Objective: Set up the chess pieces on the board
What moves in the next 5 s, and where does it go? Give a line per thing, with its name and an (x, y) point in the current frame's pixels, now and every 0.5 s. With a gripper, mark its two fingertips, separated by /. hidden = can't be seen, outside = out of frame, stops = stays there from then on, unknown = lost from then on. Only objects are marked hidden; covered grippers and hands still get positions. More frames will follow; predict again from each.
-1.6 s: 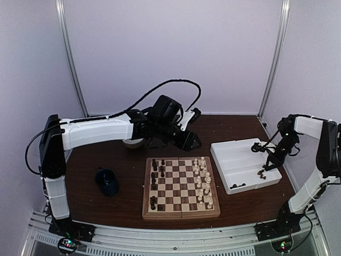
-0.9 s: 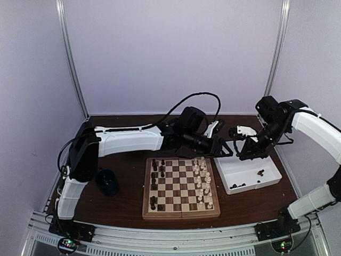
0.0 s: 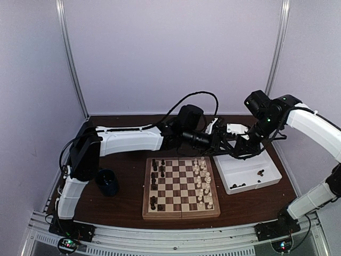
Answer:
dark chess pawn: hidden hidden (226, 130) (227, 123) (229, 124) (228, 124) (222, 128) (200, 145) hidden hidden (163, 180)
robot's left gripper: (231, 153)/(234, 151) (224, 155)/(226, 154) (222, 126)/(223, 125) (223, 124)/(223, 124) (223, 125)/(224, 125) (223, 124)/(224, 124) (213, 130)/(218, 130) (143, 128)/(155, 129) (106, 128)/(120, 128) (98, 134)/(113, 134) (98, 135)/(113, 136)
robot's right gripper: (234, 155)/(234, 153) (240, 145)/(242, 138) (235, 126)/(235, 128) (230, 120)/(228, 123) (229, 120)/(227, 123) (228, 122)/(227, 124) (228, 122)/(228, 122) (203, 143)/(204, 141) (170, 166)/(170, 164) (163, 177)/(163, 176) (163, 180)/(163, 179)

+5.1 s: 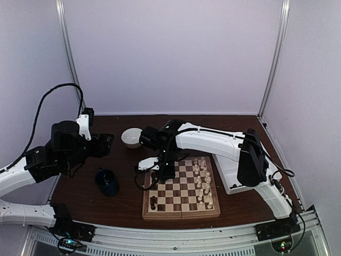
dark chess pawn: hidden hidden hidden hidden hidden hidden (260, 174) (260, 174) (259, 174) (258, 165) (233, 153)
robot's left gripper: (98, 135)/(113, 136) (99, 136)/(114, 137) (100, 136)/(115, 137) (102, 138)/(117, 139) (102, 138)/(117, 140) (106, 139)/(121, 141) (132, 140)/(144, 144) (142, 139)/(153, 144) (142, 140)/(153, 144) (148, 141)/(158, 145) (181, 147)/(190, 149)
robot's right gripper: (164, 181)/(164, 179) (163, 180)/(163, 178) (163, 180)/(163, 176) (163, 181)/(163, 176) (163, 181)/(163, 176) (179, 162)/(180, 155) (257, 164)/(259, 161) (261, 175)/(263, 172) (260, 175)/(262, 172) (261, 170)/(262, 169) (235, 157)/(235, 155)

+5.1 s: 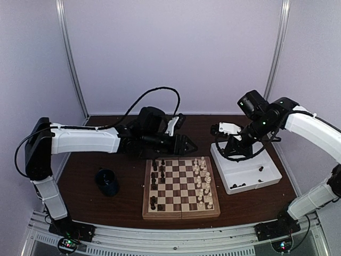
dark chess pawn: (223, 150) hidden hidden hidden hidden hidden hidden (207, 133) (207, 132) (207, 131) (199, 132)
robot's left gripper: (189, 149)/(197, 149) (203, 151)/(209, 149) (208, 152)/(210, 151) (209, 152)/(211, 151) (209, 151)/(211, 149) (210, 149)/(211, 148) (203, 141)/(203, 140) (203, 132)/(204, 132) (203, 132)/(204, 132) (203, 130)/(204, 130) (181, 135)/(188, 134)
robot's right gripper: (225, 155)/(225, 153) (212, 156)/(212, 153) (212, 155)/(212, 153) (213, 155)/(213, 152) (213, 154)/(213, 151) (212, 153)/(213, 149) (220, 129)/(222, 127) (210, 131)/(209, 134) (208, 130)/(207, 132) (207, 131)/(207, 132) (202, 131)/(202, 131)

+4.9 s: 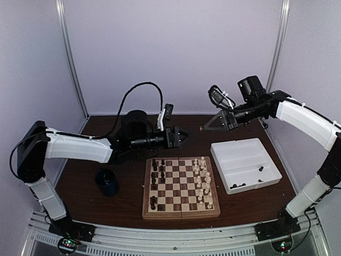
dark chess pawn: (202, 128) (179, 162) hidden hidden hidden hidden hidden (162, 186) stops
robot's left gripper: (188, 136)/(194, 134) (122, 131)/(135, 132) (101, 135)/(116, 136) (100, 137)/(115, 138) (102, 138)/(117, 140) (102, 139)/(117, 140) (103, 139)/(118, 141) (108, 140)/(124, 143) (126, 136)/(140, 140) (131, 136)/(146, 139) (131, 136)/(145, 139)
robot's right gripper: (205, 129)/(205, 129) (181, 162)/(181, 160) (164, 186)/(164, 183) (164, 185)/(163, 183) (163, 184)/(162, 182) (164, 185)/(163, 183) (164, 187)/(163, 182) (188, 178)/(187, 170) (250, 162)/(251, 158) (261, 170)/(266, 166) (261, 168)/(266, 165)

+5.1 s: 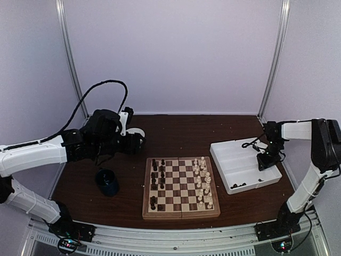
dark chess pawn: (261, 169) (260, 166) (256, 162) (252, 169) (252, 169) (253, 168) (228, 165) (184, 174) (168, 186) (161, 191) (161, 192)
robot's left gripper: (131, 138)/(145, 140) (131, 140)/(145, 143) (135, 144)/(149, 147) (148, 144)/(161, 148) (151, 143)/(163, 146) (151, 143)/(163, 146) (150, 142)/(162, 145) (131, 142)/(145, 143) (113, 139)/(128, 140) (110, 142)/(125, 143) (110, 142)/(125, 143)
robot's right gripper: (260, 169)/(265, 167) (259, 169)/(262, 168) (260, 164)/(261, 164) (259, 165)/(261, 163) (253, 166)/(256, 164) (253, 168)/(254, 168) (236, 153)/(237, 151) (185, 173)/(185, 171) (165, 190)/(164, 188) stops

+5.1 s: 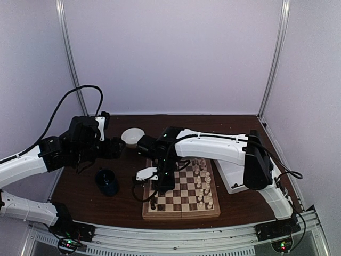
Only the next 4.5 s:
tall dark chess piece: (242, 185) (242, 185) (242, 185) (242, 185) (242, 185) (243, 185) (243, 187) (244, 185) (244, 181) (243, 169)
robot's left gripper: (109, 142)/(125, 143) (109, 144)/(124, 145) (110, 145)/(125, 146) (121, 134)/(137, 136) (150, 132)/(162, 135) (165, 132)/(177, 135) (163, 133)/(175, 136) (163, 133)/(174, 137) (165, 133)/(177, 136) (177, 135)/(188, 139)
robot's right gripper: (163, 192)/(163, 190) (162, 193)/(162, 189) (162, 194)/(162, 189) (193, 169)/(194, 162) (248, 166)/(250, 161) (248, 181)/(250, 175) (241, 190)/(240, 185) (237, 185)/(237, 183) (239, 179)/(239, 178) (239, 163)/(239, 162)

